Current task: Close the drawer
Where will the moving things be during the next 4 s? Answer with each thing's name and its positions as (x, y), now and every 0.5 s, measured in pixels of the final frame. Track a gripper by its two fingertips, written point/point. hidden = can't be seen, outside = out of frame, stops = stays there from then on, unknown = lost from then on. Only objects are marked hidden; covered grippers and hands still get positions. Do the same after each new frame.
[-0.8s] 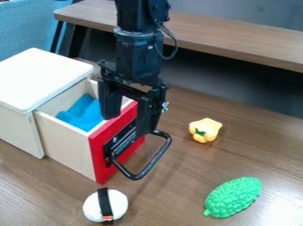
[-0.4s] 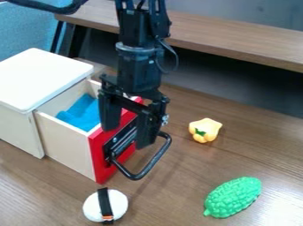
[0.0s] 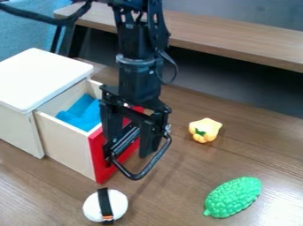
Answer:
wooden drawer with red front: (91, 127) (91, 127) (87, 126) (76, 122) (65, 117) (52, 111) (40, 104) stops
black robot gripper: (113, 140)/(147, 156) (119, 150)/(154, 167) (120, 154)/(155, 170) (113, 147)/(146, 163) (100, 141)/(132, 157) (80, 138)/(109, 152) (59, 134)/(87, 148) (79, 137)/(107, 153) (98, 141)/(128, 158)

